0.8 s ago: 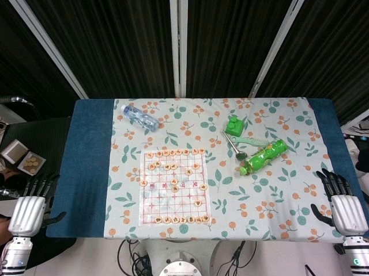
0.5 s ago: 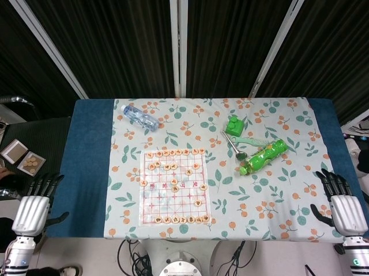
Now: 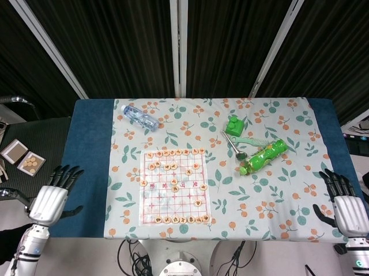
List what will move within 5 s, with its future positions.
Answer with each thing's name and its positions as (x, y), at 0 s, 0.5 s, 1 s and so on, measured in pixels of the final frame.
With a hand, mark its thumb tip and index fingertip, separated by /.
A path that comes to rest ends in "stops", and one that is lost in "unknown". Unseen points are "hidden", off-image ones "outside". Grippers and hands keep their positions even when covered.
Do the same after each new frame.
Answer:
left robot hand: (82, 206)/(84, 170) (119, 195)/(131, 167) (146, 195)/(159, 174) (167, 195)/(183, 181) (170, 193)/(184, 182) (171, 192)/(183, 183) (172, 192)/(184, 184) (174, 192)/(184, 185) (174, 191)/(183, 184) (173, 190)/(184, 183) (173, 186)/(185, 178)
right robot hand: (314, 204)/(319, 171) (315, 204)/(322, 171) (319, 205)/(327, 172) (322, 205)/(332, 172) (324, 205)/(335, 172) (324, 205)/(336, 172) stops

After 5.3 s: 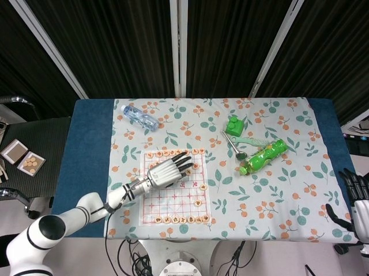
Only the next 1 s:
left robot hand: (174, 183)/(185, 175) (172, 183)/(186, 174) (143, 179)/(157, 160)

